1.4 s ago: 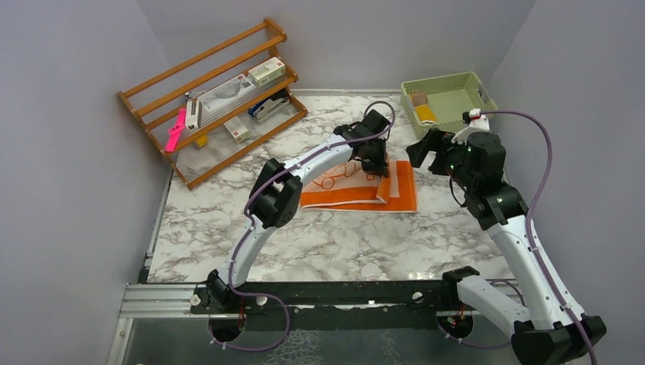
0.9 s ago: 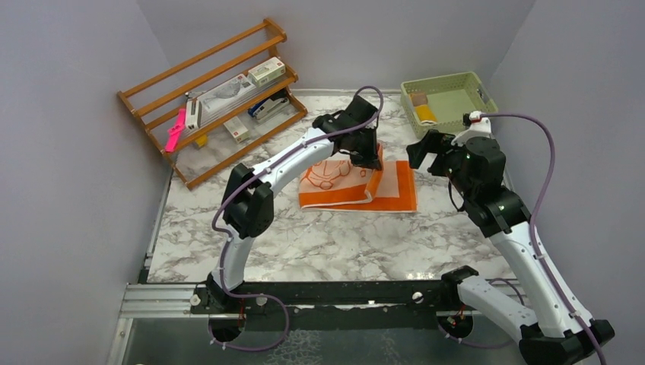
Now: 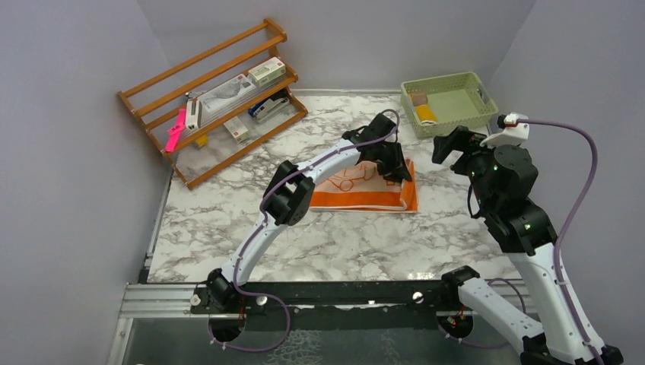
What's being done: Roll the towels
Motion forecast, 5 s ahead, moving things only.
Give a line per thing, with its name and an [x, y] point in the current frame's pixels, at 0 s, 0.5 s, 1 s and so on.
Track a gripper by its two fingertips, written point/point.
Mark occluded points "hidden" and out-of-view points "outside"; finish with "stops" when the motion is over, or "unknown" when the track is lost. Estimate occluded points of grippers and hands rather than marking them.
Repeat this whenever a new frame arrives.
orange and white towel: [365, 187] [366, 187] [366, 187] [367, 187] [367, 187] [367, 187] [367, 187] [367, 187] [359, 181] [353, 177] [354, 177]
robot's left gripper: [406, 182]/[410, 179] [364, 147]/[378, 137] [329, 161]/[334, 157] [329, 169]/[329, 169] [308, 163]/[309, 162] [324, 153]/[336, 157] [331, 157]/[342, 164] [333, 164]/[337, 168] [326, 158]/[331, 162] [317, 154]/[322, 157] [305, 153]/[312, 155]
robot's right gripper: [437, 136]/[472, 144] [413, 147]/[444, 151] [372, 162]/[396, 165] [369, 165]/[390, 169] [366, 165]/[387, 169] [370, 138]/[392, 139] [376, 147]/[398, 147] [379, 146]/[402, 145] [379, 150]/[401, 150] [368, 166]/[387, 168] [369, 173]/[386, 175]

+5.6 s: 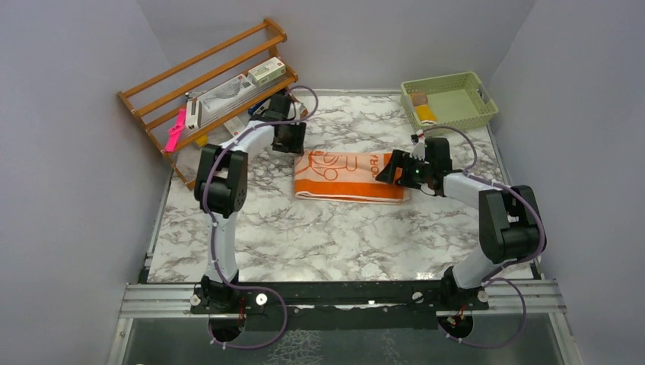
orange and white towel: [351, 176] [351, 176] [354, 181] [365, 194] [363, 195] [364, 195] [359, 192] [345, 172] [339, 163] stops
robot's left gripper: [289, 152]/[302, 153] [285, 177]/[297, 174] [305, 203]/[308, 201] [331, 226]/[342, 219] [322, 162]/[334, 160] [391, 157]/[391, 157] [379, 159]/[379, 159] [333, 130]/[334, 130] [300, 101]/[305, 101] [308, 154]/[311, 153] [311, 155]/[318, 153]
robot's right gripper: [377, 177]/[396, 181] [380, 166]/[398, 169] [381, 174]/[400, 177] [382, 170]/[401, 172] [388, 166]/[412, 167] [412, 157]/[439, 163] [413, 161]/[440, 167] [367, 177]/[391, 163] [339, 208]/[343, 181] [334, 210]/[334, 187] [335, 207]/[335, 198]

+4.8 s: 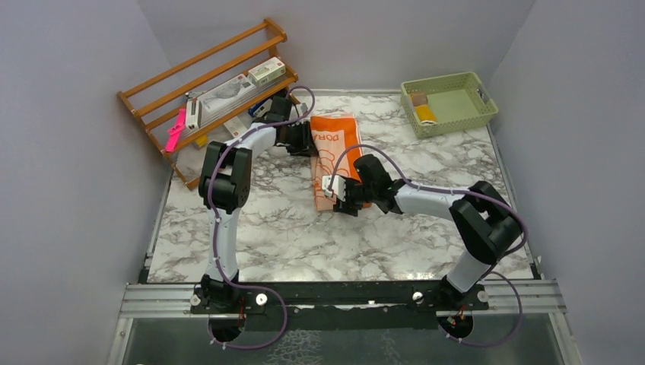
robot's left gripper: [310, 155]/[317, 153] [315, 157]/[321, 155] [320, 158]/[324, 156] [302, 150]/[307, 149] [327, 153]/[330, 152] [316, 149]/[321, 147] [319, 155]/[319, 155] [321, 158]/[322, 158] [311, 123]/[317, 121] [311, 131]/[317, 129] [318, 126]/[318, 126]

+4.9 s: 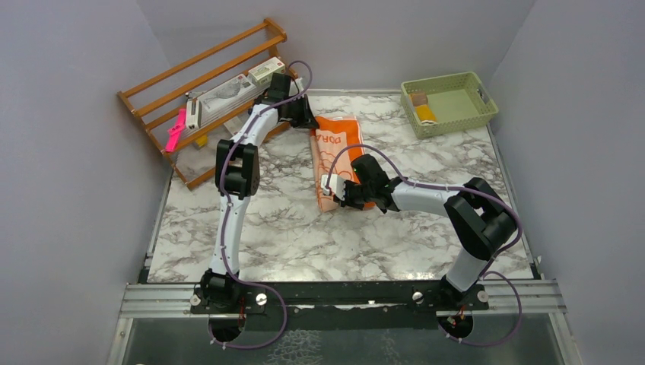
orange and white towel: [341, 164] [338, 160] [336, 158] [336, 166] [337, 174] [337, 188] [339, 191] [339, 192] [343, 193] stops
robot's left gripper: [318, 127]/[318, 127] [314, 126]/[314, 126] [308, 102]/[308, 102] [292, 109]/[305, 103] [295, 155]/[307, 151] [305, 111]/[319, 109] [320, 133]/[332, 133] [333, 148]/[341, 150] [339, 151]/[340, 151] [348, 141]/[348, 141] [361, 139]/[361, 139]
robot's right gripper: [339, 203]/[339, 201] [339, 203]/[340, 201] [339, 196]/[339, 194] [343, 206]/[343, 204] [336, 213]/[336, 212] [341, 231]/[341, 229] [345, 232]/[345, 230] stops

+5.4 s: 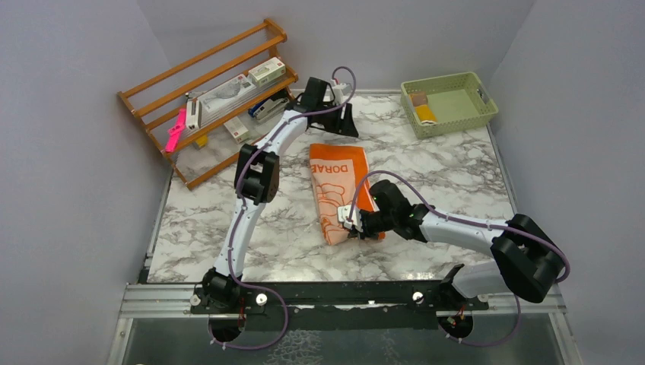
orange and white towel: [345, 194] [345, 194] [345, 193] [342, 191] [335, 190] [329, 187] [330, 185] [331, 184] stops
robot's left gripper: [348, 133]/[356, 134] [323, 124]/[326, 123] [335, 159]/[335, 159] [331, 151]/[332, 151] [298, 106]/[300, 106] [298, 189]/[298, 189] [309, 215]/[309, 215] [309, 219]/[309, 219] [310, 219]/[311, 219] [310, 219]/[310, 219] [302, 206]/[305, 203]
robot's right gripper: [347, 235]/[347, 233] [346, 234]/[346, 232] [345, 232]/[345, 230] [342, 228]/[341, 226] [317, 223]/[317, 222] [315, 226]/[315, 225] [315, 222]/[315, 222] [315, 221]/[315, 221] [329, 222]/[332, 219] [337, 222]/[338, 222] [335, 214]/[336, 213]

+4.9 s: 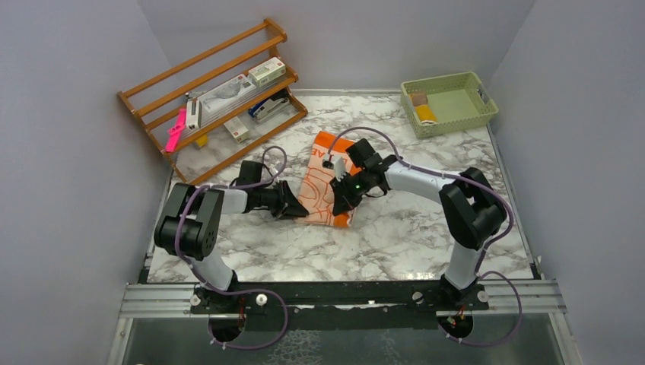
robot's left gripper: [306, 213]/[308, 211] [303, 201]/[304, 201] [311, 220]/[311, 220] [308, 211]/[308, 211] [306, 212]/[306, 212] [306, 213]/[306, 213] [307, 213]/[307, 213] [303, 202]/[303, 202] [301, 190]/[301, 190] [314, 202]/[314, 202] [317, 210]/[317, 210]
robot's right gripper: [335, 213]/[335, 212] [335, 219]/[336, 218] [335, 219]/[336, 218] [335, 219]/[336, 218] [316, 217]/[319, 209] [313, 235]/[319, 210] [314, 230]/[318, 213] [317, 215]/[318, 214] [321, 216]/[322, 215] [320, 204]/[320, 204] [322, 203]/[322, 203]

